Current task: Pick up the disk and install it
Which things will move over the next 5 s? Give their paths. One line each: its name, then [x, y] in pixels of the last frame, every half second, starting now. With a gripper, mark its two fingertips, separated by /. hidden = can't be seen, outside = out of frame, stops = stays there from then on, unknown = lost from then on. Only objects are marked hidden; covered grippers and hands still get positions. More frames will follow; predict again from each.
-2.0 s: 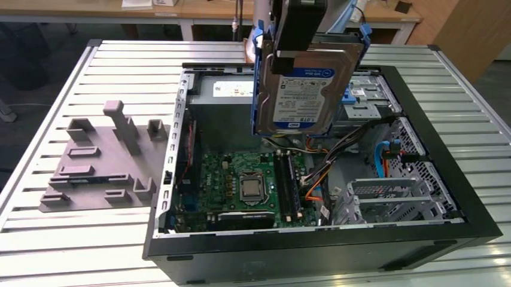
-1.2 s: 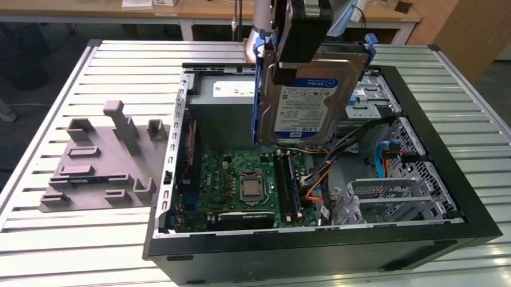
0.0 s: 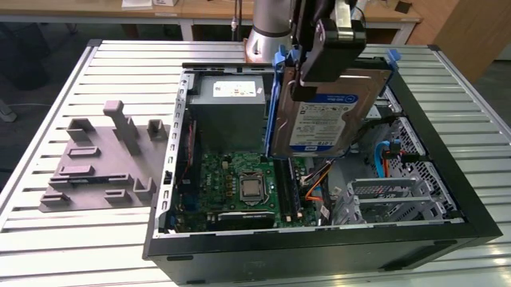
hard disk in blue caddy: [327, 108] [335, 114] [343, 120] [350, 125] [358, 131] [364, 135] [370, 139] [379, 141] [388, 142] [396, 143] [401, 144]
gripper: [299, 79]/[302, 96] [303, 86]/[307, 104] [307, 95]/[311, 114] [315, 101]/[320, 120] [327, 103]/[332, 123] [336, 107]/[342, 127] [340, 113]/[347, 133] [351, 115]/[358, 135] [364, 116]/[373, 136] [369, 116]/[378, 136] [373, 116]/[381, 137]

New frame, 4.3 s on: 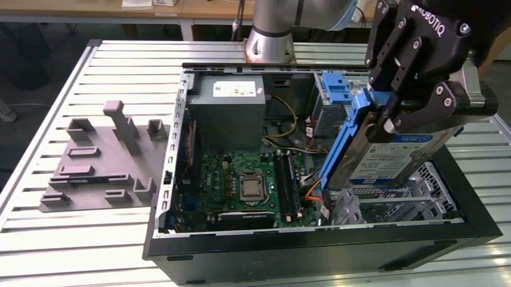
hard disk in blue caddy: [394, 143] [399, 143] [404, 144] [410, 145] [414, 146] [418, 147] [420, 148] [422, 150] [423, 151] stops
gripper: [369, 116]/[378, 136] [370, 116]/[378, 136] [378, 117]/[387, 137] [388, 118]/[398, 138] [397, 119]/[406, 139] [401, 120]/[411, 140] [403, 121]/[414, 141] [405, 124]/[415, 144] [407, 126]/[417, 145] stops

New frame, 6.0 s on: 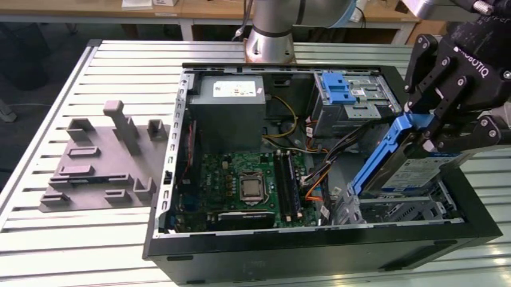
hard disk in blue caddy: [421, 158] [419, 160] [417, 162] [415, 165] [413, 167] [412, 169] [410, 171] [408, 174] [406, 176] [404, 179] [402, 181]
gripper: [404, 134]/[414, 153] [402, 137]/[411, 156] [399, 141]/[408, 159] [397, 143]/[406, 162] [395, 146]/[404, 165] [393, 149]/[401, 167] [391, 152]/[399, 170] [389, 154]/[397, 172] [387, 157]/[394, 175] [384, 160]/[392, 178] [382, 163]/[389, 181]

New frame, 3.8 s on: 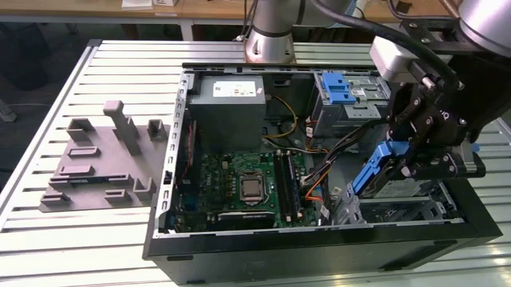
hard disk in blue caddy: [406, 175] [404, 178] [402, 180] [400, 183] [398, 185] [394, 189] [390, 193] [386, 198] [383, 201] stops
gripper: [388, 156]/[395, 174] [385, 159]/[393, 177] [383, 162]/[390, 180] [381, 165]/[388, 182] [379, 167]/[386, 185] [377, 170]/[384, 187] [376, 172]/[382, 189] [376, 172]/[382, 189] [375, 169]/[384, 191] [376, 170]/[383, 190] [378, 178]/[380, 183]

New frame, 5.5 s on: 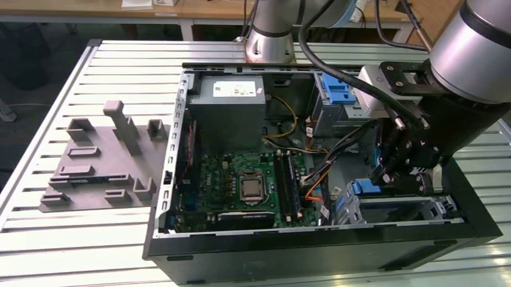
gripper: [379, 180]/[379, 180] [379, 180]/[379, 181] [379, 180]/[379, 181] [380, 180]/[381, 180] [384, 180]/[385, 180] [385, 180]/[385, 180] [387, 177]/[388, 178] stops

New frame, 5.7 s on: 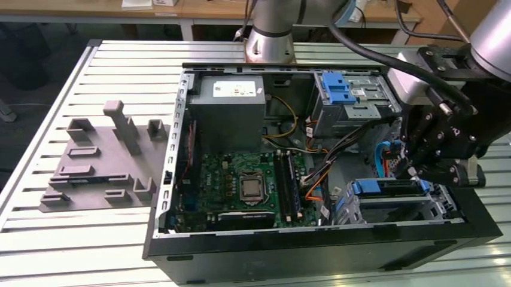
gripper: [401, 174]/[402, 174] [413, 173]/[413, 173] [417, 167]/[417, 167] [414, 157]/[414, 158] [414, 154]/[414, 154] [414, 153]/[415, 154] [414, 153]/[415, 154] [410, 149]/[415, 157] [408, 147]/[414, 159] stops

